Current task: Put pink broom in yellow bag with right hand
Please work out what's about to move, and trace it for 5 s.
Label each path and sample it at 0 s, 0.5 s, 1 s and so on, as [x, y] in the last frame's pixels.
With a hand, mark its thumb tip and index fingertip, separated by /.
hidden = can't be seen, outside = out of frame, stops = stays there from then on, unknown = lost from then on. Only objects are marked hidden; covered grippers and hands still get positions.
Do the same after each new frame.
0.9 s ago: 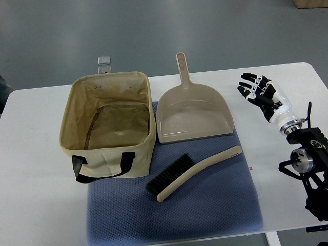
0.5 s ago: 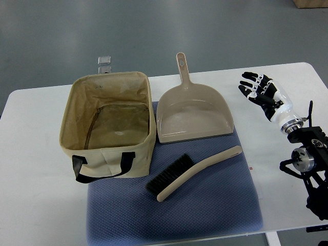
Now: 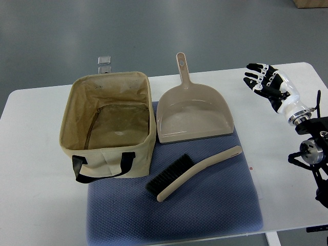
pink hand broom with black bristles: [191, 172] [191, 172] [191, 172] [191, 172] [191, 172] [191, 172] [191, 172] [191, 172] [191, 170] [198, 148] [226, 101]
white and black robot hand: [255, 89]/[247, 67] [263, 83]/[255, 59] [241, 92]/[236, 72] [227, 121]/[216, 106] [220, 150]/[204, 140] [213, 163]/[196, 156] [215, 168]/[197, 159] [215, 169]/[198, 161] [210, 163]/[198, 159] [216, 140]/[207, 136] [249, 92]/[240, 87]

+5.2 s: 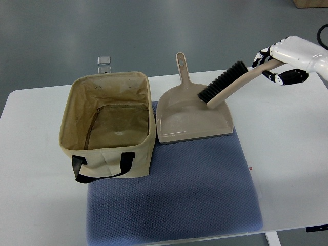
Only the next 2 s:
pink hand broom with black bristles: [238, 82] [213, 42] [140, 99] [136, 108] [132, 116]
white and black robot hand: [263, 72]/[253, 67] [240, 32]/[230, 24] [166, 80]/[154, 74] [188, 78]/[180, 60] [210, 76]/[205, 47]

